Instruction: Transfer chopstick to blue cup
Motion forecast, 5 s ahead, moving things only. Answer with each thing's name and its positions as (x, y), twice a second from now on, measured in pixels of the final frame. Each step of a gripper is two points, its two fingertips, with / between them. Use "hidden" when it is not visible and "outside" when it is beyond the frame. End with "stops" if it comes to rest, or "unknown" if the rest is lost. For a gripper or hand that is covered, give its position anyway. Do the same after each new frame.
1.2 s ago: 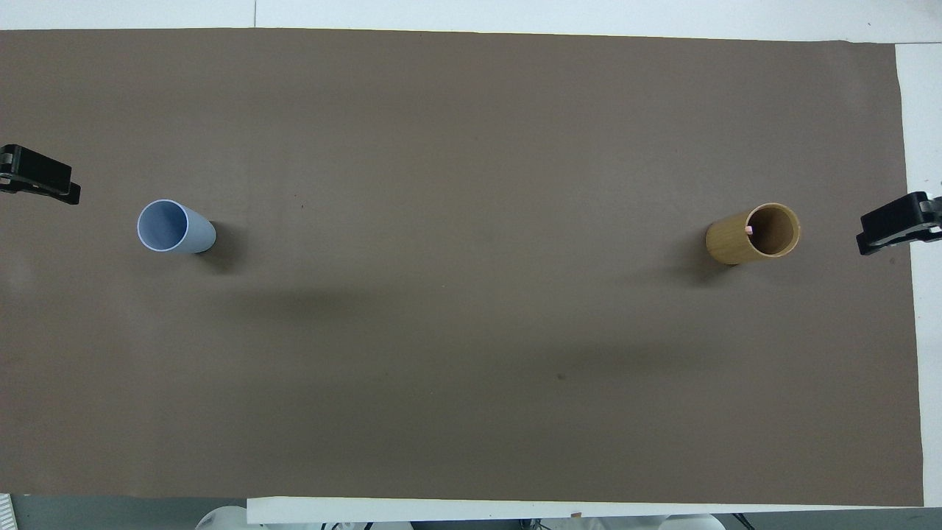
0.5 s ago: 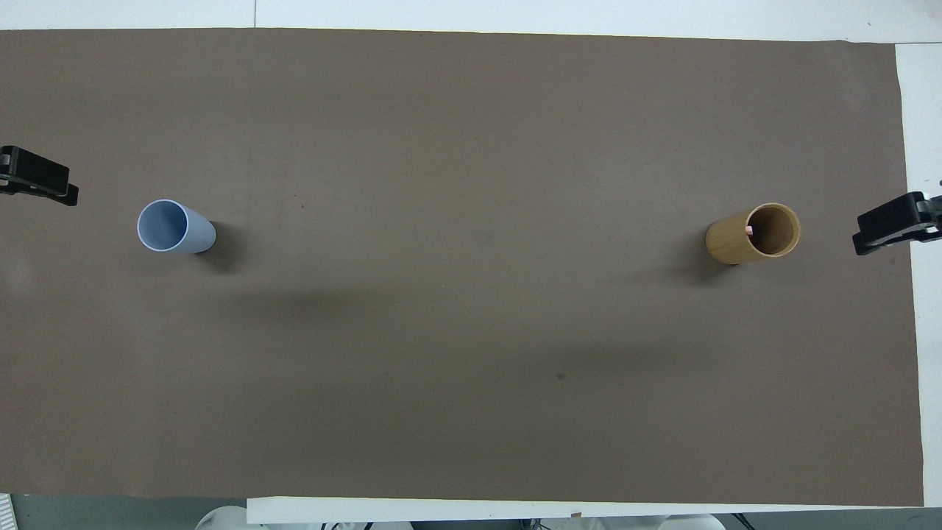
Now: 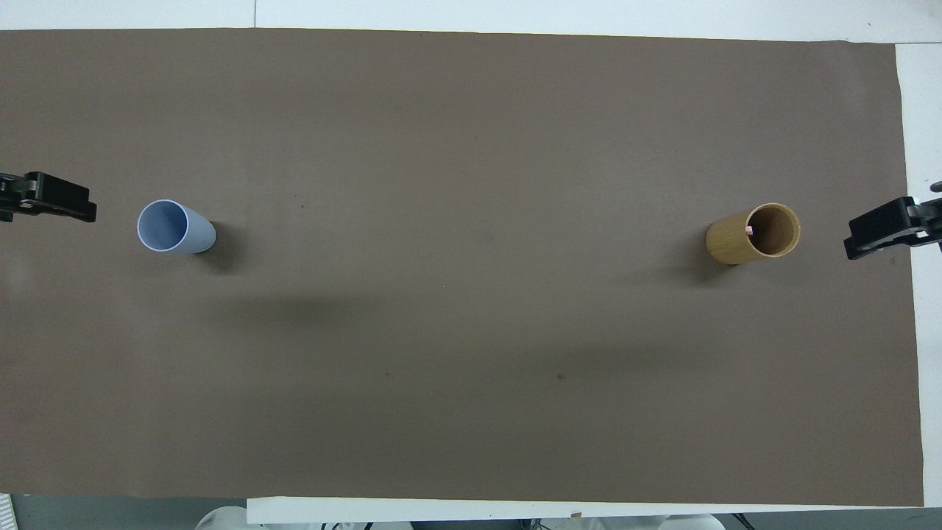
blue cup: (175, 227) (175, 227) (175, 226) (193, 219) (324, 238) (391, 250) stops
pink chopstick: (746, 231) (746, 231) (746, 231) hidden hidden hidden hidden hidden (765, 244) (780, 234) hidden
robot's left gripper: (85, 211)/(8, 212) (156, 228)/(98, 232) (169, 234)/(131, 237) (167, 222)/(164, 222) (325, 244)/(322, 244) (378, 252)/(372, 253) (395, 245)/(356, 250) (374, 231)/(314, 242) (192, 191)/(121, 203) (87, 205)/(7, 209) (79, 203)/outside
robot's right gripper: (936, 244)/(849, 248) (828, 197)/(756, 193) (774, 209)/(714, 218) (770, 228)/(729, 241) (757, 228)/(729, 238) (756, 224)/(734, 231) (753, 224)/(738, 230) (765, 222)/(756, 225) (793, 225)/(784, 228) (856, 219)/(845, 223) (700, 205)/(688, 210)

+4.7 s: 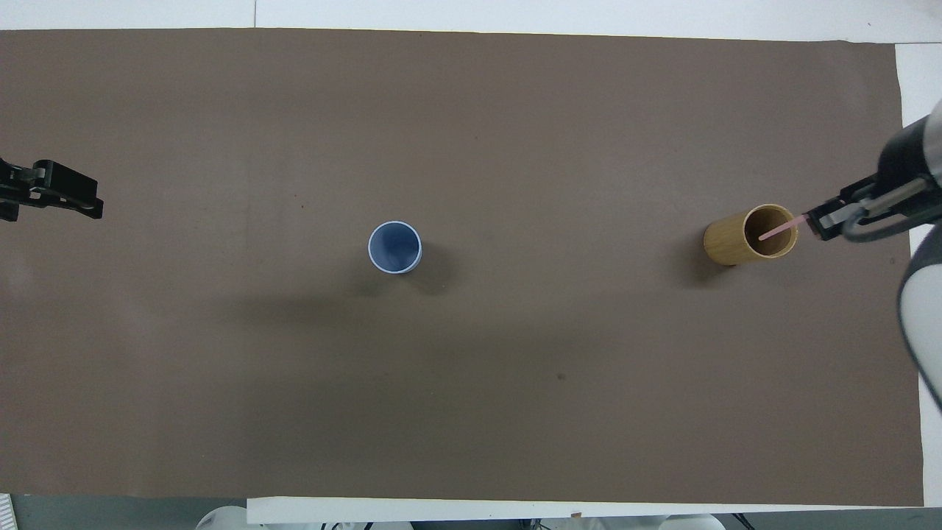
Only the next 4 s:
pink chopstick: (783, 227) hidden hidden hidden hidden hidden (384, 276) stops
robot's left gripper: (91, 208)/(12, 211) (67, 198)/outside (49, 188)/outside (50, 188)/outside (56, 187)/outside stops
robot's right gripper: (839, 212)/(828, 217) (563, 228)/(551, 231) (365, 269)/(354, 269) (359, 257)/(348, 257) (378, 251)/(363, 251) (444, 220)/(370, 217) (792, 145)/(695, 146) outside/(907, 167) outside/(866, 220)

